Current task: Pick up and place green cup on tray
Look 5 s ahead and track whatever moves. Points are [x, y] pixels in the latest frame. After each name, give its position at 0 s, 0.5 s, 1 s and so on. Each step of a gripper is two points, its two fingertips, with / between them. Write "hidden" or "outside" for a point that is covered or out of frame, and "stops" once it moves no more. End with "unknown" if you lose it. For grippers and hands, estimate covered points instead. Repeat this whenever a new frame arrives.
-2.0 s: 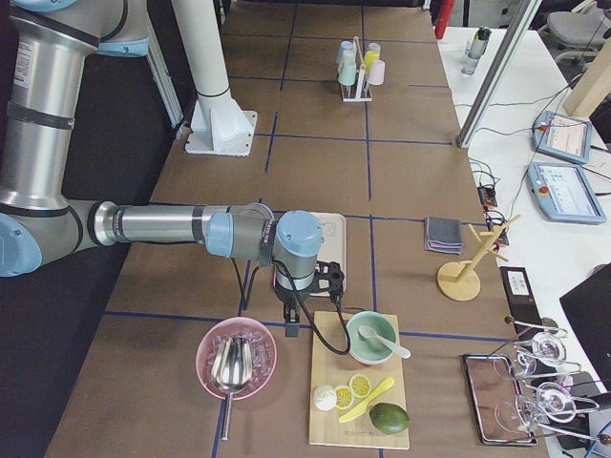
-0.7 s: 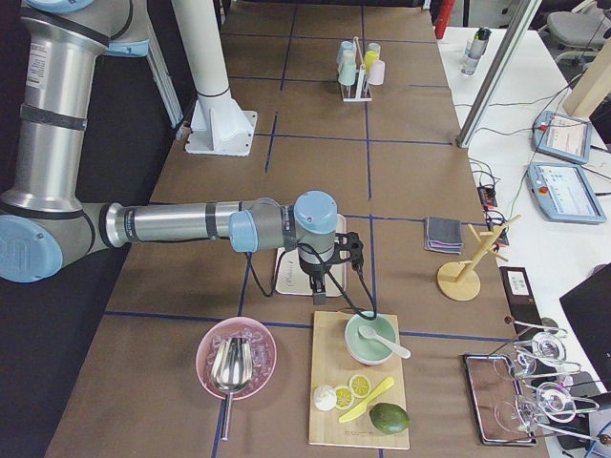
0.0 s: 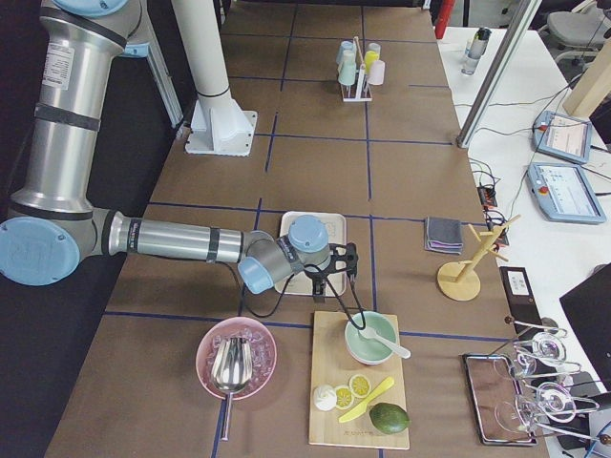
cream rectangular tray: [311, 253] [311, 253] [311, 253] [311, 253] [311, 253] [312, 252] [313, 248] [314, 244] [318, 226] [327, 194] [336, 161]
robot's right gripper: [322, 268]/[322, 297] [312, 276]/[312, 301] [306, 284]/[306, 304] [304, 289]/[304, 305] [303, 291]/[303, 304] [301, 285]/[301, 297] [303, 289]/[303, 291] [305, 287]/[305, 288] [312, 271]/[312, 272] [325, 235]/[325, 237] [335, 181]/[335, 182]

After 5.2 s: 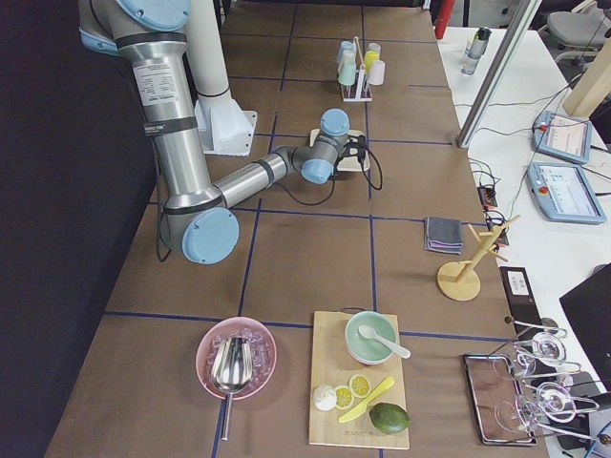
cream rectangular tray: [339, 151] [328, 143] [323, 140] stops
robot's left gripper: [335, 0]/[331, 7] [335, 0]/[331, 8] [335, 0]/[331, 8] outside/[332, 7] outside/[333, 6] outside/[336, 6] outside/[344, 5] outside/[352, 0] [372, 4]/[359, 12] [374, 24]/[357, 32] [372, 32]/[354, 42]
robot's right gripper: [332, 169]/[332, 170] [319, 160]/[319, 161] [317, 159]/[317, 164] [326, 151]/[326, 170] [343, 174]/[351, 195] [341, 231]/[353, 257] [306, 277]/[313, 309] stops

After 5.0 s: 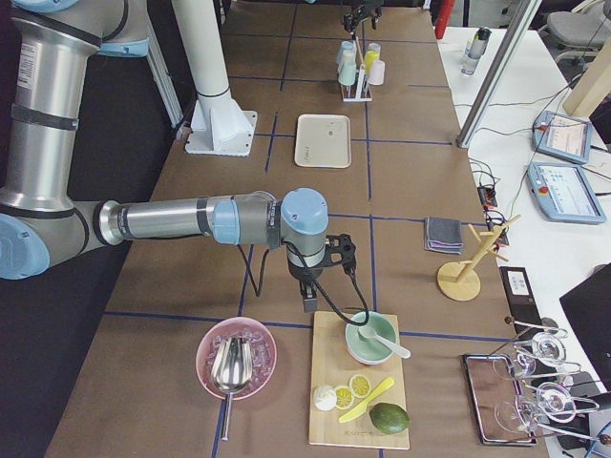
robot's left gripper: [372, 32]/[354, 42] [372, 37]/[352, 46] [368, 36]/[349, 39] [360, 43]/[343, 42] [353, 48]/[337, 42] [353, 57]/[337, 50] [354, 65]/[339, 57] [355, 71]/[340, 64] [355, 74]/[341, 67] [356, 80]/[341, 73] [356, 80]/[341, 74]
robot's right gripper: [304, 275]/[309, 307] [303, 276]/[307, 309] [302, 276]/[306, 309] [301, 277]/[305, 310] [298, 279]/[301, 312] stops

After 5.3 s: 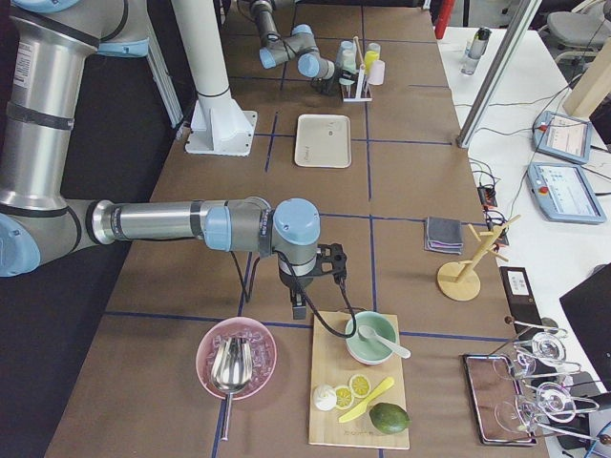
green cup: [347, 73] [349, 71] [350, 64] [352, 50] [348, 44] [342, 42] [340, 45] [345, 63] [346, 84] [339, 98] [333, 112]
robot's left gripper: [355, 80]/[343, 75] [356, 78]/[344, 74] [358, 72]/[347, 68] [360, 58]/[348, 54] [358, 43]/[347, 41] [351, 38]/[338, 43] [349, 46]/[336, 57] [352, 68]/[341, 79] [353, 92]/[343, 99] [347, 110]/[336, 117] [339, 119]/[327, 125]
robot's right gripper: [295, 281]/[298, 314] [296, 281]/[299, 314] [295, 281]/[298, 313] [296, 280]/[299, 313] [296, 279]/[300, 311] [301, 274]/[305, 307] [307, 270]/[313, 302] [310, 267]/[317, 300] stops

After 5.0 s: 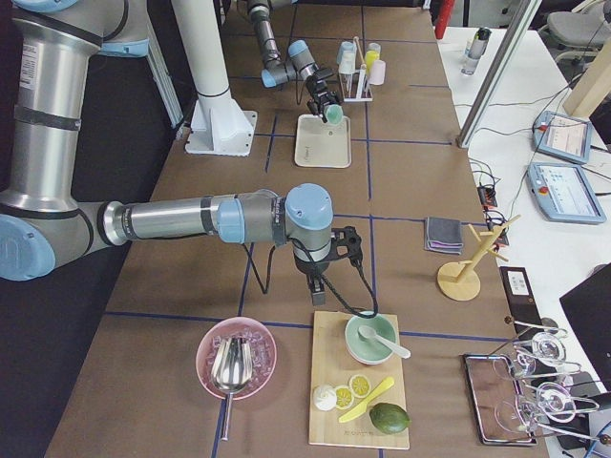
green cup: [332, 113] [331, 115] [331, 118] [330, 119] [330, 121] [329, 123] stops
robot's left gripper: [339, 119]/[326, 125] [338, 122]/[324, 128] [338, 123]/[323, 129] [338, 123]/[323, 129] [338, 122]/[323, 129] [338, 123]/[323, 130] [338, 125]/[322, 132] [339, 122]/[322, 129] [345, 106]/[326, 112] [358, 77]/[341, 84] [368, 35]/[354, 43]

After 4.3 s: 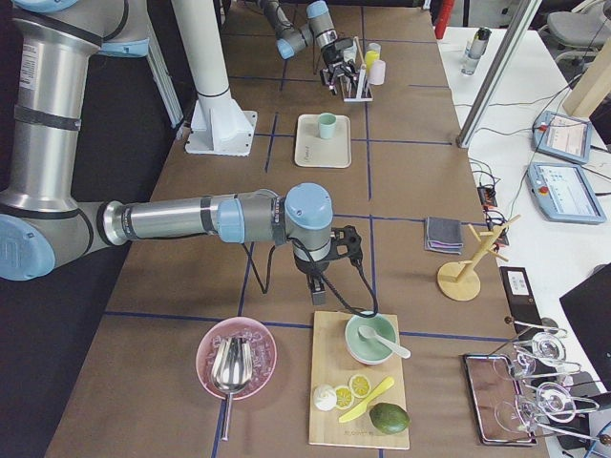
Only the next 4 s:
robot's left gripper: [354, 90]/[336, 97] [364, 50]/[349, 57] [367, 5]/[357, 16] outside/[340, 4] outside/[332, 2] stops

